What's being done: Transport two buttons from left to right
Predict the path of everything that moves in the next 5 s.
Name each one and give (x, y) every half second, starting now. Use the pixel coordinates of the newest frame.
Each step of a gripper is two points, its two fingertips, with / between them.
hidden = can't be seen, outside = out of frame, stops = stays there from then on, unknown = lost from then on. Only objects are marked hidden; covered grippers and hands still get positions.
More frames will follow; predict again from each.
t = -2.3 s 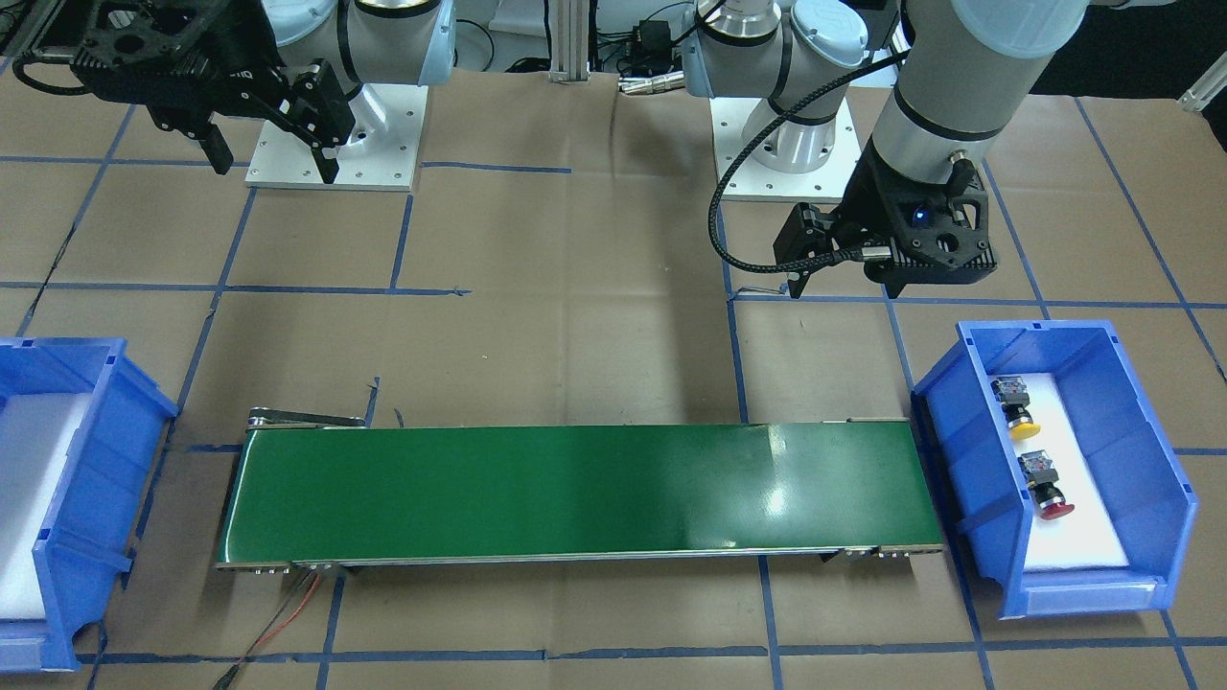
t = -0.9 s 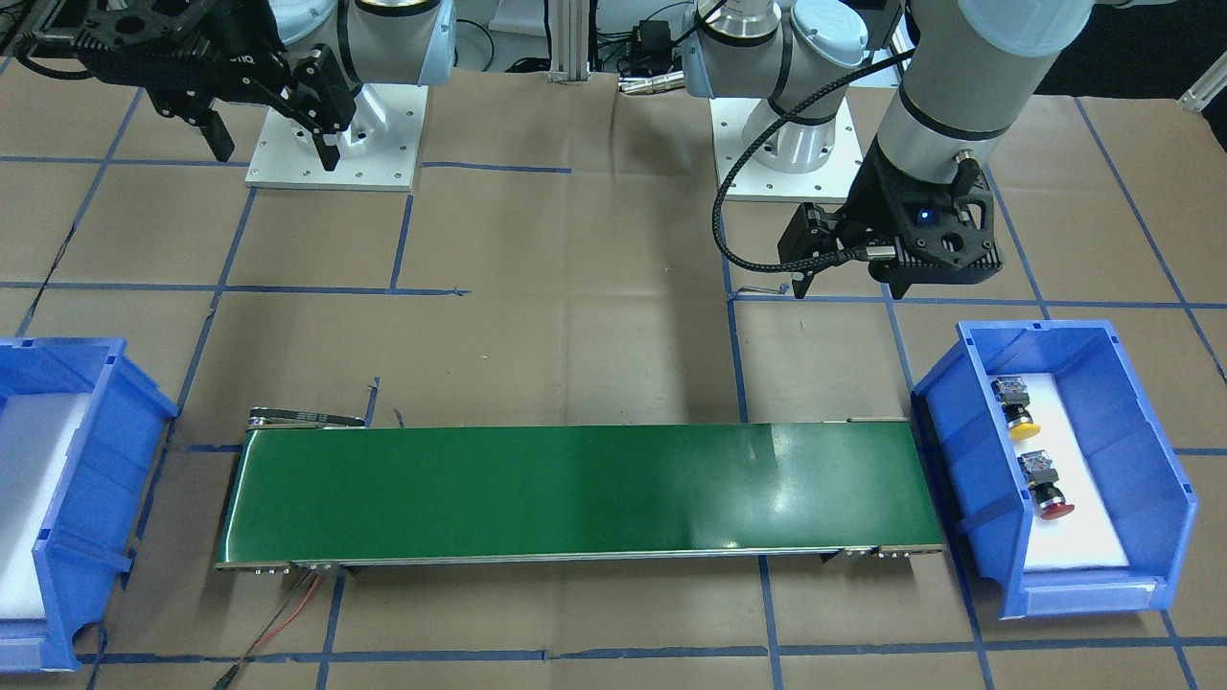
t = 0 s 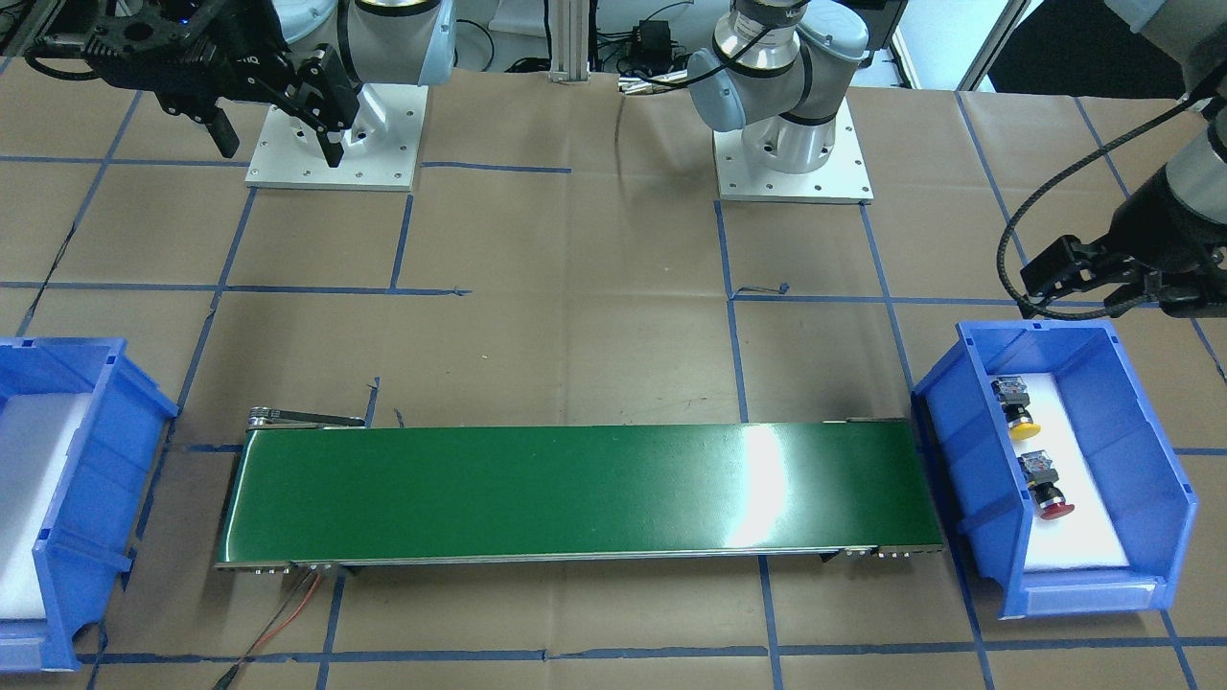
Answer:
yellow push button: (1016, 408) (1016, 408) (1016, 408) (1016, 408) (1016, 408) (1016, 408) (1016, 408) (1025, 406) (1052, 399) (1079, 393) (1035, 415)
robot's left gripper: (1105, 311)/(1025, 313) (1150, 315)/(1078, 315) (1128, 335)/(1058, 336) (1091, 364)/(1025, 365) (1066, 390)/(1003, 391) (1045, 405)/(985, 406) (1030, 408)/(973, 408) (1017, 410)/(986, 410) (1030, 408)/(1002, 408) (1071, 396)/(1040, 396) (1126, 397)/(1091, 394)

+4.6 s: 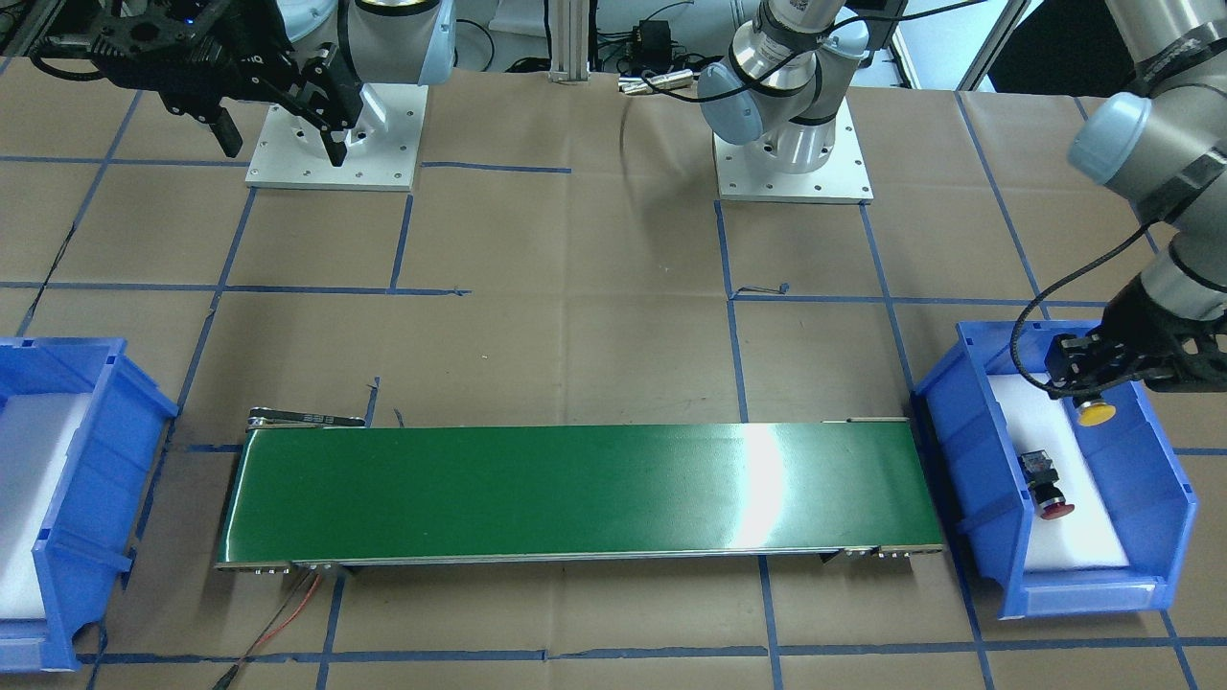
yellow push button: (1085, 391) (1019, 423) (953, 454) (895, 476) (849, 483) (816, 487) (803, 487) (787, 486) (769, 485) (750, 485) (733, 485)
robot's left gripper: (1088, 393)/(1056, 393) (1128, 406)/(1091, 403) (1019, 448)/(979, 443) (879, 466)/(842, 463) (841, 478)/(807, 475) (830, 480)/(797, 477) (860, 482)/(789, 475) (904, 451)/(819, 444) (938, 417)/(849, 410) (1042, 421)/(955, 416) (1146, 417)/(1065, 411)

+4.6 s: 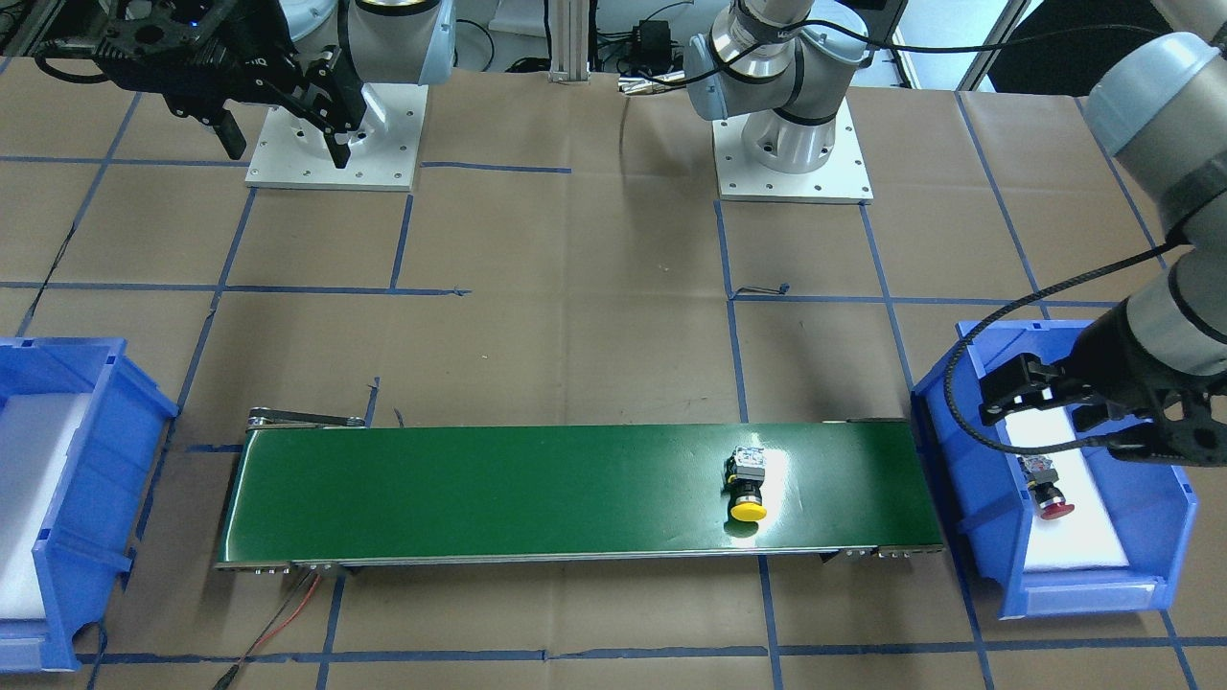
yellow push button: (746, 485) (729, 486) (712, 486) (693, 487) (672, 487) (654, 488) (637, 488) (619, 489) (601, 489) (582, 489) (551, 489)
red push button: (1045, 485) (1045, 485) (1045, 485) (1045, 485) (1045, 485) (1045, 485) (1045, 485) (1045, 485) (1054, 482) (1067, 478) (1076, 438)
robot's left gripper: (1072, 422)/(986, 416) (1159, 418)/(1078, 413) (1155, 442)/(1077, 438) (1123, 456)/(1049, 455) (1094, 470)/(1025, 469) (1085, 478)/(1017, 478) (1082, 481)/(1017, 481) (1075, 490)/(1023, 490) (1063, 492)/(1034, 492) (1090, 477)/(1060, 477) (1132, 426)/(1100, 426)
robot's right gripper: (341, 164)/(245, 155) (341, 164)/(245, 156) (342, 165)/(246, 157) (342, 172)/(246, 163) (346, 217)/(254, 206) (348, 270)/(257, 256) (346, 276)/(256, 262) (348, 277)/(257, 263) (348, 280)/(259, 265) stops

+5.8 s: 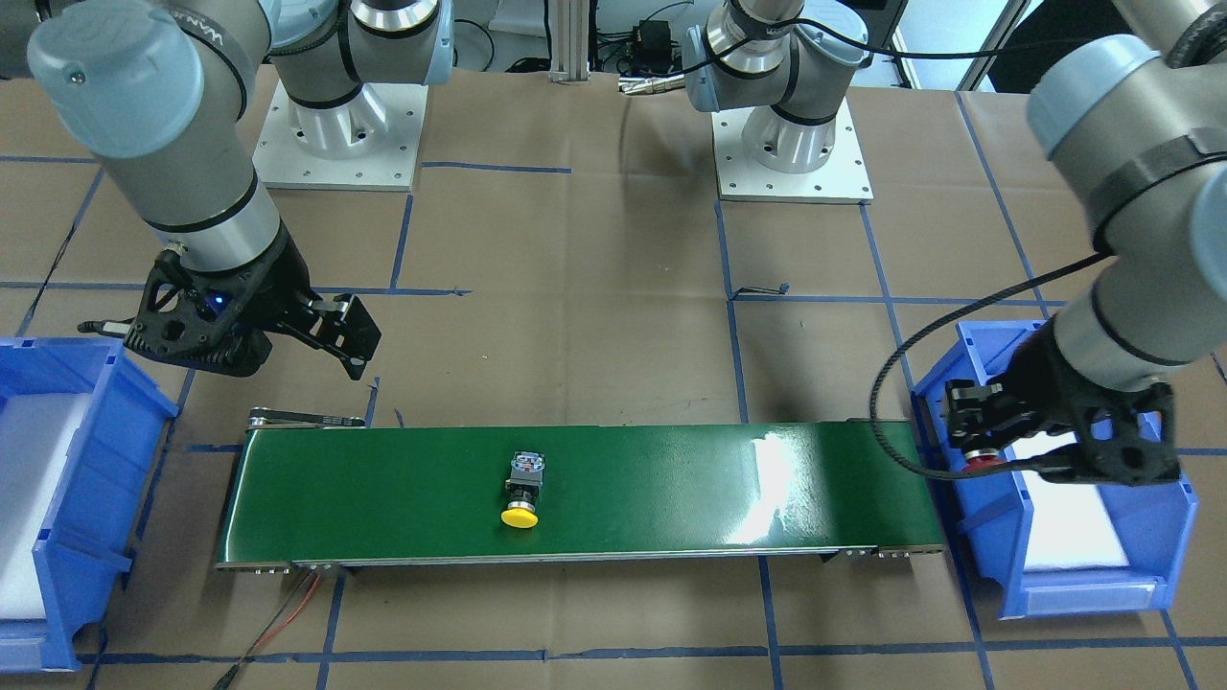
yellow push button: (521, 491) (500, 491) (479, 491) (458, 491) (436, 492) (415, 492) (416, 493) (305, 483) hidden hidden hidden
red push button: (974, 433) (922, 450) (870, 468) (823, 483) (805, 487) (788, 490) (774, 491) (751, 491) (735, 492) (719, 492) (700, 493)
robot's left gripper: (970, 439)/(933, 438) (875, 452)/(841, 450) (854, 486)/(821, 483) (849, 492)/(815, 488) (882, 489)/(803, 483) (901, 426)/(816, 420) (877, 322)/(789, 319) (861, 271)/(774, 266) (871, 266)/(785, 262) stops
robot's right gripper: (358, 379)/(272, 364) (386, 436)/(302, 423) (408, 442)/(327, 432) (427, 468)/(348, 458) (445, 490)/(366, 482) (452, 495)/(378, 487) (431, 493)/(392, 490) (314, 476)/(274, 475) (9, 416)/outside outside (7, 443)/outside

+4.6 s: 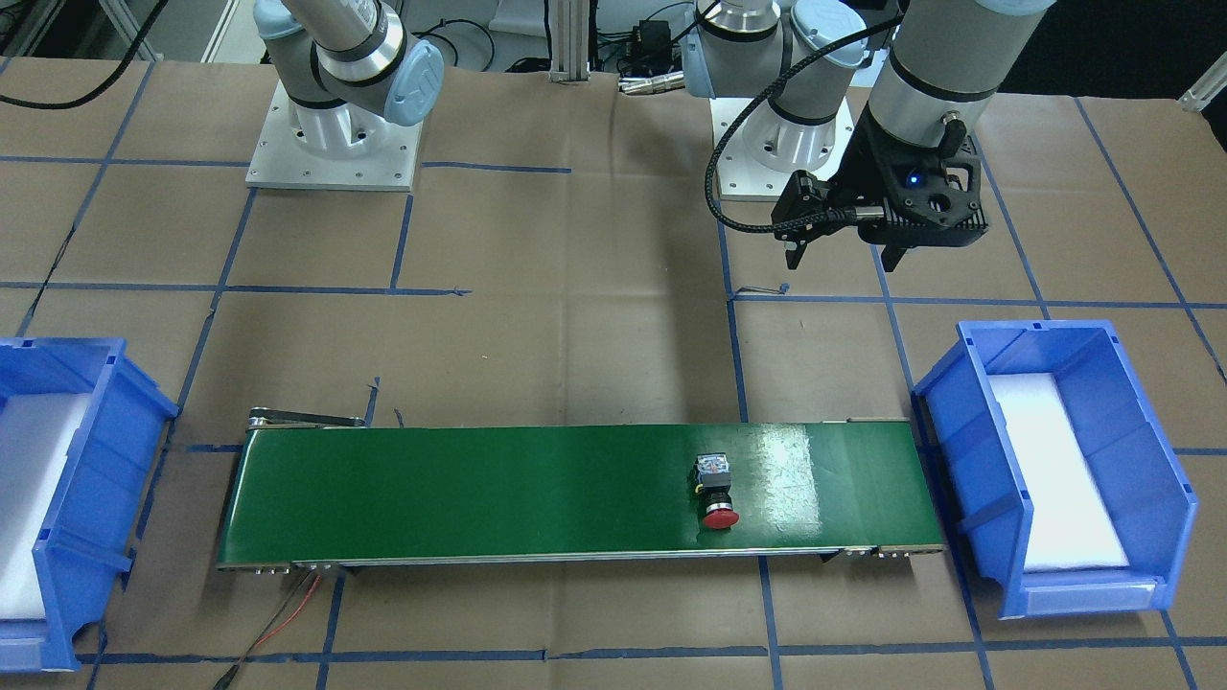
red push button: (715, 493) (695, 493) (675, 493) (656, 493) (637, 493) (618, 495) (598, 495) (579, 495) (560, 495) (540, 495) (520, 496)
robot's right gripper: outside (24, 444)/outside (53, 446)/(19, 445) (68, 441)/(36, 439) (79, 438)/(43, 436) (73, 440)/outside (15, 431)/outside outside (153, 321)/(45, 302) (308, 301)/(203, 286) (322, 304)/(219, 289)

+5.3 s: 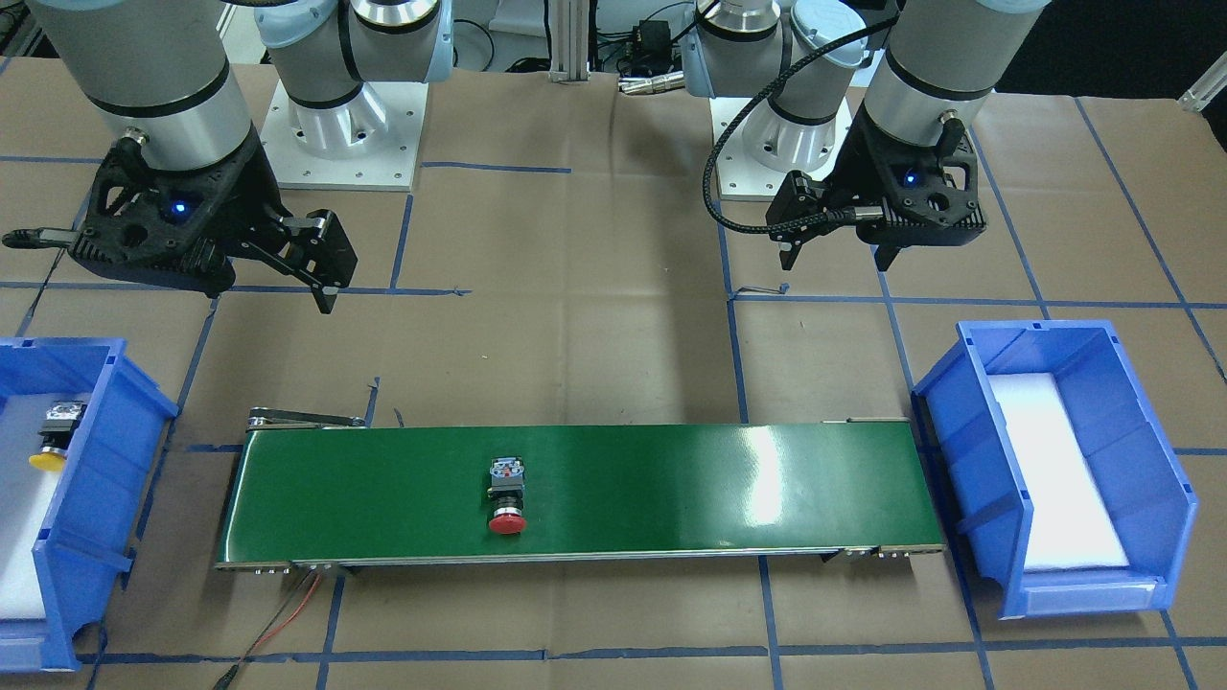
red push button: (506, 496) (486, 497) (466, 498) (447, 498) (430, 499) (413, 500) hidden hidden (320, 496) hidden hidden
robot's right gripper: (326, 304)/(223, 290) (334, 305)/(234, 291) (349, 340)/(256, 328) (391, 411)/(304, 404) (435, 465)/(353, 462) (439, 487)/(359, 484) (437, 488)/(364, 484) (400, 473)/(365, 472) (273, 456)/(232, 454) (8, 443)/outside outside

